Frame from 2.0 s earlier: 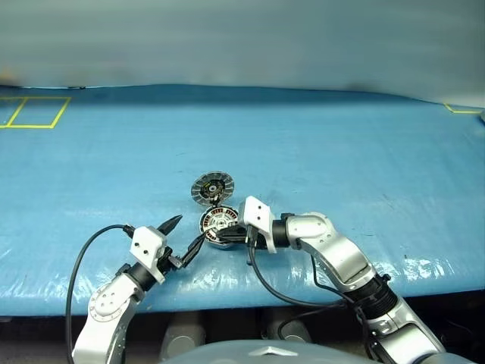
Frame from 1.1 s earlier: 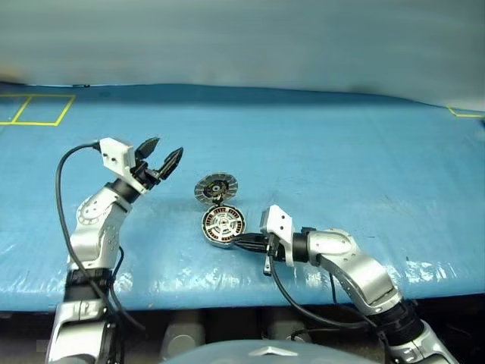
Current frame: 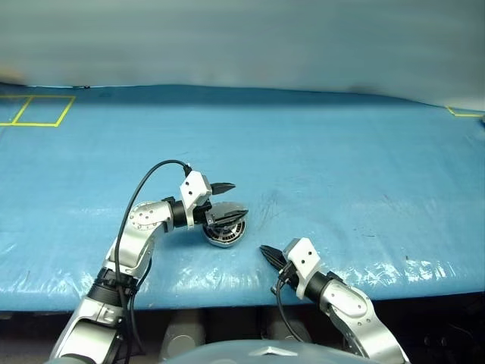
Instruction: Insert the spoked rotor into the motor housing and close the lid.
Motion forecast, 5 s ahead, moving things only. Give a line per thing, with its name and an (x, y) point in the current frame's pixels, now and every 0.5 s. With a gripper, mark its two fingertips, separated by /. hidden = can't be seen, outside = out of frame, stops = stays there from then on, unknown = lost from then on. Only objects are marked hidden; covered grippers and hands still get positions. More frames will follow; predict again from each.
round silver motor lid: (224, 212) (224, 216) (224, 221) (224, 222) (224, 222) (224, 223) (224, 223) (223, 224) (221, 224) (220, 224) (225, 227)
left gripper: (236, 186)/(249, 211) (235, 196)/(248, 222) (235, 206)/(247, 232) (228, 198)/(243, 222) (203, 210)/(221, 232) (190, 226)/(210, 246) (189, 230)/(210, 248) (189, 227)/(209, 246) (191, 223)/(212, 242) (190, 222)/(212, 240) (189, 220)/(210, 238)
right gripper: (259, 248)/(261, 246) (259, 245)/(261, 243) (258, 242)/(261, 239) (259, 241)/(261, 239) (246, 225)/(253, 214) (230, 222)/(240, 201) (218, 237)/(228, 207) (214, 235)/(223, 209) (212, 232)/(222, 208) (211, 233)/(221, 209) (217, 234)/(227, 211)

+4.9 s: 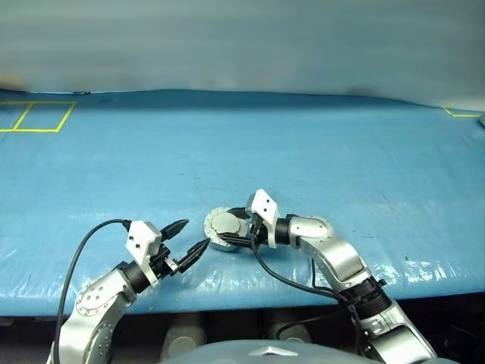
round silver motor housing: (226, 231) (221, 231) (222, 225) (224, 228) (224, 227) (225, 226) (224, 226) (227, 222) (229, 218) (231, 221) (234, 226)
round silver motor lid: (226, 227) (221, 227) (221, 221) (223, 224) (224, 224) (225, 223) (224, 223) (227, 218) (228, 215) (230, 218) (234, 223)
left gripper: (189, 220)/(210, 238) (190, 219)/(211, 238) (194, 217)/(215, 237) (196, 218)/(217, 237) (196, 218)/(217, 236) (196, 213)/(217, 231) (194, 205)/(216, 223) (193, 203)/(215, 220) (193, 202)/(216, 219) (198, 204)/(217, 218) (209, 209)/(220, 218)
right gripper: (217, 234)/(227, 211) (213, 234)/(224, 211) (212, 225)/(226, 206) (214, 232)/(226, 209) (215, 232)/(226, 209) (216, 231)/(227, 208) (215, 230)/(227, 208) (218, 223)/(232, 205) (218, 220)/(233, 202) (220, 224)/(235, 204) (224, 230)/(237, 209)

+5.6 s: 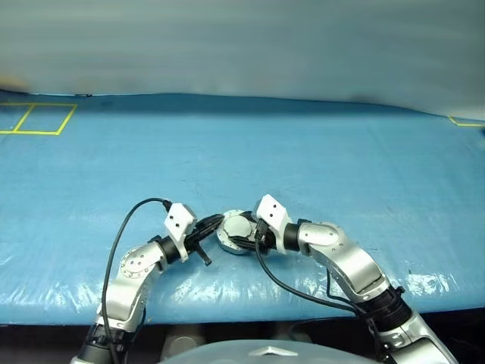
round silver motor housing: (238, 233) (239, 233) (239, 233) (239, 232) (237, 229) (236, 227) (234, 226) (233, 224) (225, 217) (213, 208) (202, 199)
round silver motor lid: (238, 230) (239, 230) (239, 230) (238, 228) (237, 226) (236, 224) (234, 223) (232, 222) (224, 216) (213, 206) (201, 197)
left gripper: (222, 215)/(224, 217) (225, 219)/(227, 222) (223, 220)/(225, 223) (221, 219)/(224, 221) (220, 217)/(222, 219) (219, 215)/(221, 217) (218, 215)/(221, 217) (216, 215)/(218, 217) (205, 211)/(207, 214) (189, 204)/(191, 209) (173, 197)/(175, 204)
right gripper: (230, 237)/(239, 215) (229, 237)/(240, 215) (230, 237)/(241, 215) (229, 241)/(241, 220) (233, 237)/(241, 229) (237, 234)/(240, 239) (239, 232)/(241, 239) (240, 234)/(241, 240) (235, 228)/(237, 235) (226, 218)/(229, 225) (218, 208)/(221, 216)

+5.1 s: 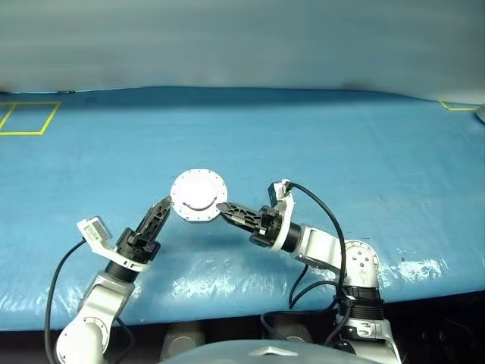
round silver motor housing: (199, 197) (199, 202) (198, 205) (197, 204) (184, 197) (150, 183) (129, 169) (121, 181) (113, 193) (111, 198) (118, 193)
round silver motor lid: (199, 195) (199, 201) (198, 204) (197, 203) (183, 195) (150, 182) (129, 167) (120, 178) (111, 190) (109, 195) (117, 190)
left gripper: (170, 196)/(171, 202) (195, 191)/(194, 202) (207, 189)/(205, 200) (207, 189)/(206, 200) (192, 181)/(192, 192) (158, 167)/(160, 178) (136, 154)/(139, 165) (115, 168)/(118, 178) (93, 181)/(97, 191) (94, 175)/(107, 183) (134, 155)/(165, 162)
right gripper: (216, 206)/(220, 214) (217, 210)/(221, 217) (216, 212)/(220, 219) (215, 211)/(219, 218) (214, 209)/(218, 216) (212, 211)/(217, 218) (210, 213)/(216, 220) (218, 216)/(224, 223) (226, 218)/(232, 226) (233, 210)/(243, 213) (239, 195)/(257, 187)

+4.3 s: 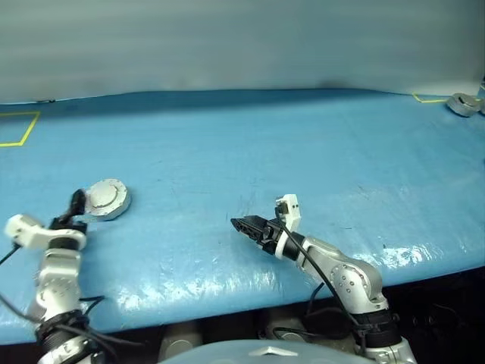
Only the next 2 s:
round silver motor housing: (108, 200) (116, 194) stops
round silver motor lid: (105, 197) (115, 191) stops
left gripper: (80, 190)/(84, 199) (116, 154)/(142, 160) (169, 180)/(199, 189) (169, 192)/(200, 196) (163, 192)/(195, 194)
right gripper: (231, 220)/(237, 228) (237, 196)/(252, 191) (244, 206)/(263, 197) (254, 204)/(274, 198) (259, 199)/(280, 193)

